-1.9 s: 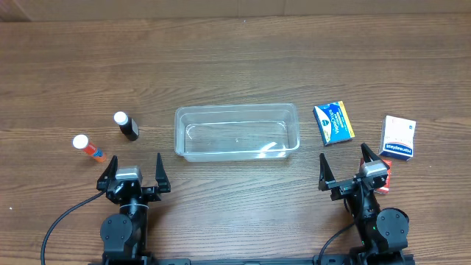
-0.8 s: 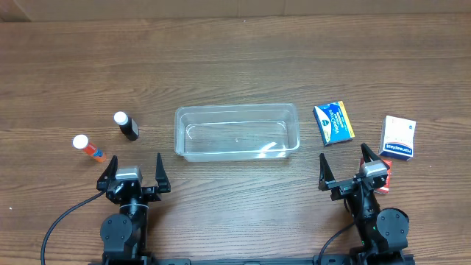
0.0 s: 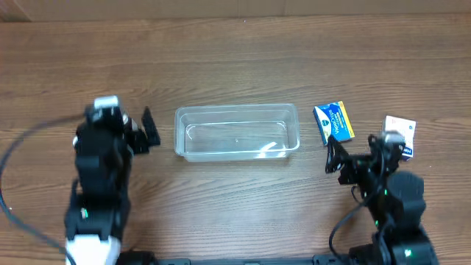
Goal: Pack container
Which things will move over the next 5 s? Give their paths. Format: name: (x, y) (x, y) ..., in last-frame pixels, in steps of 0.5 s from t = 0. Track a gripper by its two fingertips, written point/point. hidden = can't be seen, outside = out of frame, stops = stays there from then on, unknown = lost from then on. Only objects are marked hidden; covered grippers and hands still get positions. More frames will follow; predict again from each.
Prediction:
dark bottle with white cap: (127, 126) (127, 126) (127, 126) (143, 114) (159, 102) (183, 106) (196, 128) (190, 129) stops
robot's left gripper: (101, 116)/(148, 110) (107, 101)/(149, 92) (106, 125)/(141, 111) (117, 121)/(133, 115) (120, 117)/(128, 114) (194, 97)/(203, 97) (193, 119)/(201, 118) (182, 120)/(204, 117) (88, 109)/(130, 89) (58, 151)/(86, 119) (78, 155)/(99, 135)
robot's right gripper: (330, 138)/(370, 137) (319, 124)/(358, 125) stops

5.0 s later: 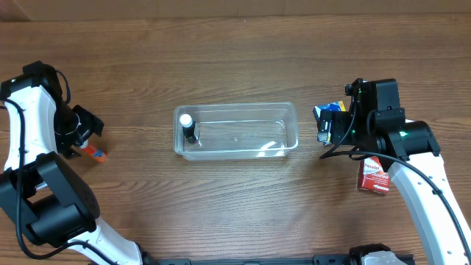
orange tube with white cap: (89, 148) (89, 151) hidden hidden hidden (185, 141) stops
blue and yellow VapoDrops box: (333, 123) (333, 123) (333, 123) (333, 123) (333, 123) (333, 123) (333, 123) (333, 123) (334, 123) (326, 120) (288, 108)
robot's left gripper: (78, 155)/(99, 135) (81, 151)/(88, 146) (133, 107)/(141, 103) (175, 132)/(184, 130) (179, 142)/(187, 140) (176, 143)/(198, 138) (160, 95)/(200, 88) (102, 97)/(139, 77) stops
robot's right gripper: (319, 126)/(359, 127) (319, 126)/(359, 127) (319, 126)/(359, 127) (319, 126)/(359, 127) (319, 126)/(359, 127) (319, 126)/(359, 127) (326, 111)/(369, 111) (336, 110)/(374, 110) (318, 128)/(350, 125) (321, 129)/(345, 127) (305, 98)/(332, 94)

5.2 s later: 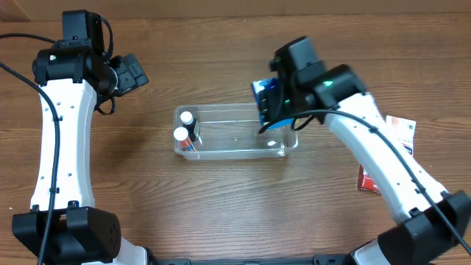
blue and yellow VapoDrops box: (273, 103) (271, 126) (271, 130) (271, 134) stops
white Hansaplast box: (397, 138) (397, 138) (397, 138) (397, 138) (397, 138) (397, 138) (342, 132) (286, 127) (241, 124) (240, 129) (238, 134)
robot's right gripper: (263, 111)/(289, 106) (260, 131)/(287, 129) (257, 128)/(291, 125) (409, 100)/(454, 120) (382, 136)/(421, 143) (386, 142)/(414, 147) (357, 96)/(386, 99) (243, 108)/(268, 106) (232, 131)/(255, 129) (234, 141)/(258, 139) (247, 124)/(282, 123)

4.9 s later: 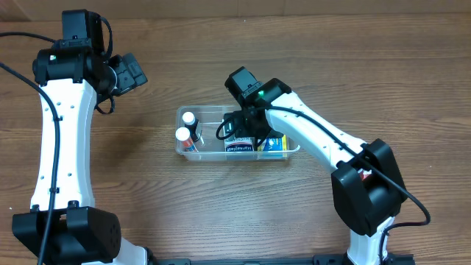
red Panadol box: (375, 174) (375, 174) (375, 174) (375, 174) (372, 174) (345, 94) (278, 106) (277, 126) stops
robot's left gripper: (100, 96)/(137, 76) (99, 95)/(137, 75) (98, 91)/(136, 71) (98, 89)/(136, 69) (98, 89)/(136, 69) (98, 89)/(136, 69) (98, 91)/(136, 71) (98, 91)/(136, 71) (93, 73)/(136, 63) (115, 104)/(159, 101) (113, 131)/(157, 128)
robot's right gripper: (234, 137)/(267, 134) (371, 123)/(413, 148) (370, 162)/(409, 182) (357, 171)/(395, 184) (357, 176)/(384, 185) (357, 109)/(382, 115) (269, 123)/(289, 121) (261, 128)/(293, 126) (360, 33)/(402, 47) (362, 123)/(403, 138) (357, 147)/(399, 161)

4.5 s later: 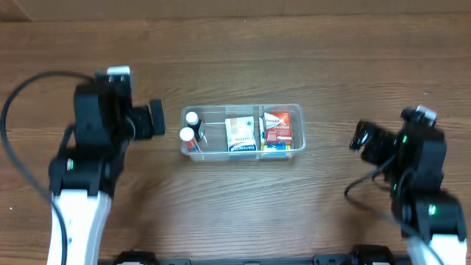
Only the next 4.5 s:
robot's left gripper: (115, 104)/(159, 101) (113, 131)/(157, 128) (120, 134)/(162, 131) (124, 137)/(164, 133) (124, 137)/(164, 133) (121, 155)/(163, 151) (122, 155)/(164, 155) (115, 158)/(158, 156) stops
robot's right gripper: (362, 123)/(403, 138) (357, 147)/(399, 161) (346, 148)/(390, 148) (340, 149)/(383, 148) stops

